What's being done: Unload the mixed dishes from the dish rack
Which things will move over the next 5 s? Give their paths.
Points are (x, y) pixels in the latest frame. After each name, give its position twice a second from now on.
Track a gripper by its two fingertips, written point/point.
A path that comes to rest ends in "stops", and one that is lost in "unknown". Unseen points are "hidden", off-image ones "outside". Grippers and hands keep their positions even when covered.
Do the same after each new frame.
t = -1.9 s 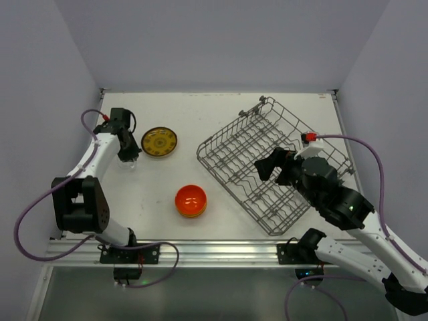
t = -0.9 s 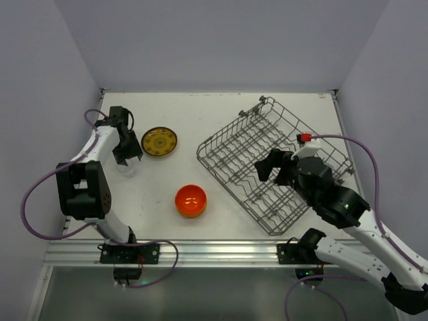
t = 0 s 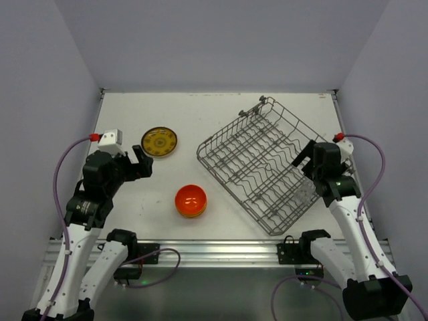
clear drinking glass: (304, 194) (304, 194) (304, 194) (304, 194) (304, 194) (303, 193) (296, 185) (281, 173) (246, 154) (229, 155) (222, 155)
robot's left gripper: (127, 162)/(151, 159) (135, 163)/(158, 161) (135, 163)/(159, 161) (136, 163)/(159, 161) (136, 163)/(159, 161) (136, 163)/(159, 161) (136, 163)/(159, 161) (143, 161)/(165, 161) (204, 162)/(205, 173) (218, 156)/(218, 168) (226, 163)/(226, 163)
robot's right gripper: (299, 159)/(319, 174) (300, 171)/(319, 187) (298, 179)/(316, 195) (298, 182)/(313, 197) (299, 185)/(311, 196) (301, 187)/(310, 195) (301, 184)/(309, 192) (286, 167)/(293, 174) (255, 151)/(258, 155) (239, 152)/(240, 154) (235, 154)/(235, 155)

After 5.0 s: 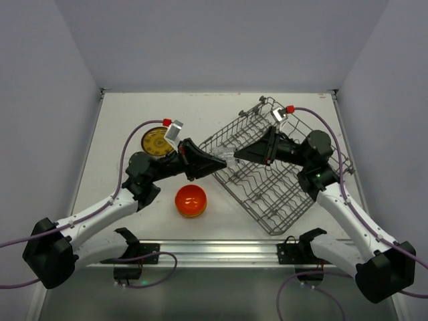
clear drinking glass: (225, 156) (176, 122) hidden (152, 167) (151, 168) (151, 168) (151, 168) hidden hidden hidden hidden
robot's left gripper: (226, 163)/(226, 164) (188, 126)/(188, 126) (153, 162)/(154, 162) (157, 170)/(157, 170) (155, 171)/(160, 171) (138, 143)/(164, 141) (126, 161)/(151, 159) (134, 162)/(160, 161) (136, 162)/(161, 162) stops
robot's right gripper: (235, 155)/(235, 155) (245, 147)/(257, 151) (245, 157)/(261, 159) (243, 163)/(260, 164) (243, 165)/(259, 166) (248, 163)/(266, 165) (292, 156)/(313, 170) (309, 164)/(327, 182) (309, 170)/(325, 185) (308, 173)/(322, 185) (310, 174)/(320, 184)

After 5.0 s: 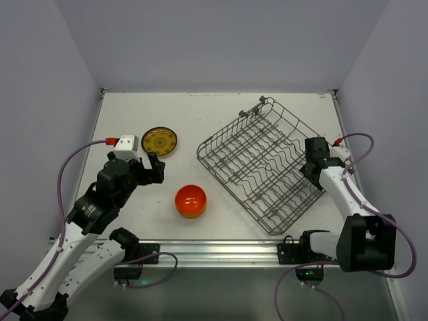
clear drinking glass: hidden hidden (312, 179) (302, 154) (258, 145) (233, 146) (225, 147) (210, 140) (143, 155) (130, 186) (123, 195)
robot's left gripper: (138, 163)/(164, 163) (138, 163)/(163, 163) (138, 163)/(163, 163) (138, 162)/(163, 163) (187, 155)/(200, 170) (213, 146)/(216, 162) (222, 154)/(223, 157) (209, 139)/(209, 139) (143, 158)/(143, 158) (138, 190)/(138, 190) (131, 195)/(131, 195)
robot's right gripper: (310, 175)/(320, 183) (311, 174)/(320, 182) (312, 170)/(321, 179) (305, 149)/(313, 157) (266, 143)/(268, 146) (243, 145)/(242, 145) (237, 145)/(234, 144) (238, 144)/(239, 142) (267, 141)/(284, 146) (266, 152)/(284, 156) (270, 153)/(288, 157)

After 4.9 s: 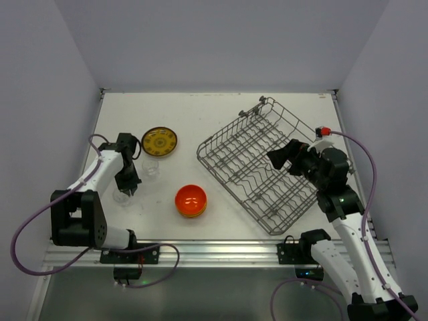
clear drinking glass: hidden hidden hidden hidden hidden (325, 173) (325, 173) (325, 173) (325, 173) (324, 172) (318, 161)
robot's left gripper: (131, 195)/(131, 195) (129, 188)/(129, 188) (126, 188)/(132, 186) (117, 151)/(141, 144) (151, 160)/(173, 162) (143, 160)/(168, 160) (151, 163)/(175, 165) stops
robot's right gripper: (269, 153)/(288, 157) (269, 153)/(288, 157) (270, 153)/(288, 157) (273, 152)/(292, 157) (295, 150)/(315, 165) (315, 159)/(331, 175) (322, 157)/(337, 172) (321, 160)/(333, 172) (323, 163)/(330, 171) (323, 163)/(331, 171) (325, 153)/(332, 163)

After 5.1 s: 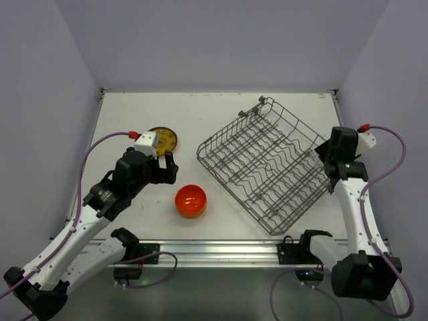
clear drinking glass: (316, 157) (275, 139) (240, 149) (232, 151) hidden hidden (148, 190) stops
robot's left gripper: (153, 164)/(177, 167) (186, 161)/(201, 169) (221, 158)/(224, 172) (230, 159)/(230, 159) (187, 140)/(187, 140) (157, 186)/(157, 186) (157, 192)/(157, 192) (151, 190)/(159, 190) (131, 167)/(157, 164) (86, 173)/(115, 163) (70, 184)/(99, 174)
robot's right gripper: (324, 149)/(331, 158) (284, 136)/(288, 141) (252, 147)/(252, 148) (246, 148)/(245, 148) (266, 139)/(282, 145) (272, 156)/(293, 162) (272, 157)/(293, 162) (270, 159)/(291, 162) (277, 158)/(299, 161) (324, 169)/(351, 175) (338, 193)/(366, 199)

